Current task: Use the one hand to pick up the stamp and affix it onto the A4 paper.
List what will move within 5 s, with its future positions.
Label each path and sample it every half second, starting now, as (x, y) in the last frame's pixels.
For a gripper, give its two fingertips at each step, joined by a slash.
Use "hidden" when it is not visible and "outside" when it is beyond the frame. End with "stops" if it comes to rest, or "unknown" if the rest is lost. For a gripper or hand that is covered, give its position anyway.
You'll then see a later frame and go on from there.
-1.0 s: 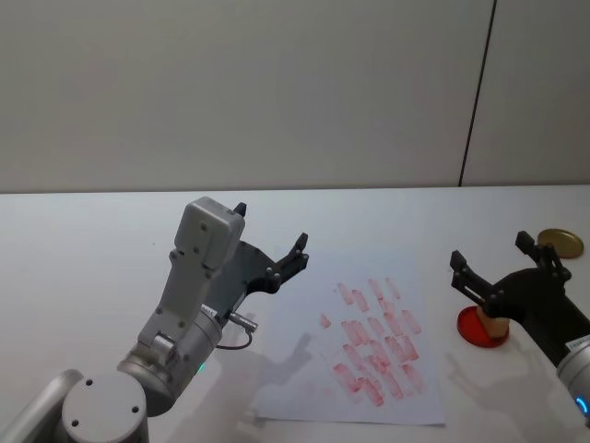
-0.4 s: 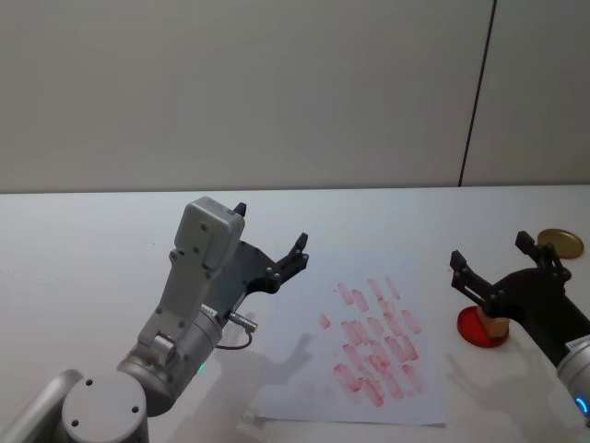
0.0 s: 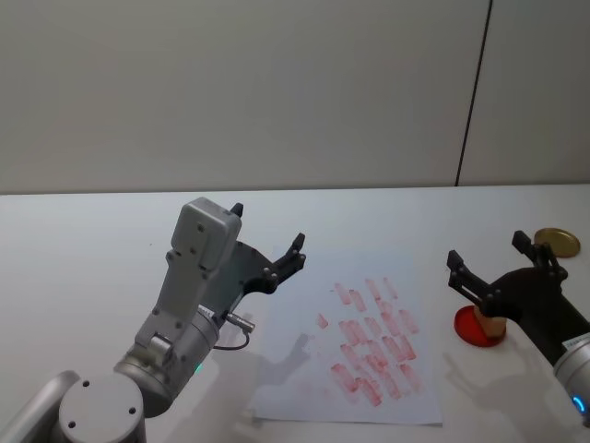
tan rectangular stamp: (493, 317) (493, 317) (493, 317) (493, 317) (493, 317) (493, 317) (493, 317) (490, 318) (487, 316) (485, 291) (469, 256)
robot's right gripper: (453, 260)/(513, 240) (453, 259)/(514, 240) (467, 254)/(527, 240) (468, 265)/(526, 257) (461, 283)/(518, 277) (463, 298)/(506, 294) (479, 310)/(497, 308) (479, 316)/(492, 315) (477, 318)/(490, 317) (479, 281)/(493, 279) (460, 249)/(473, 245)

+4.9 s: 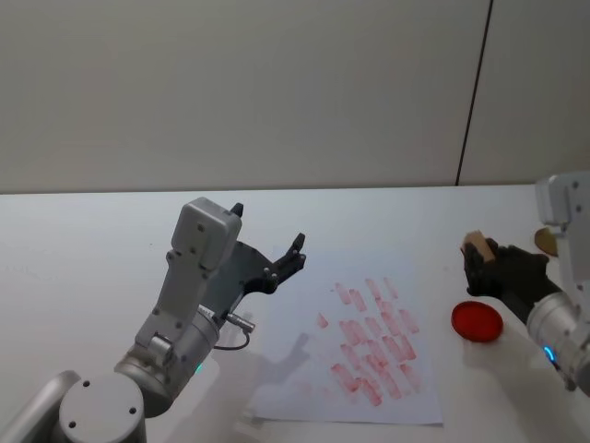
tan rectangular stamp: (478, 253) (435, 269) (392, 286) (371, 296) (365, 302) (367, 290) (370, 277) (395, 274) (436, 276) (478, 278) (479, 291)
robot's right gripper: (466, 249)/(480, 246) (421, 267)/(433, 263) (373, 289)/(384, 284) (360, 299)/(371, 295) (355, 308)/(366, 303) (355, 312)/(365, 308) (359, 290)/(370, 285) (383, 237)/(395, 232) (436, 237)/(449, 234) (466, 282)/(479, 280) (469, 304)/(483, 303)

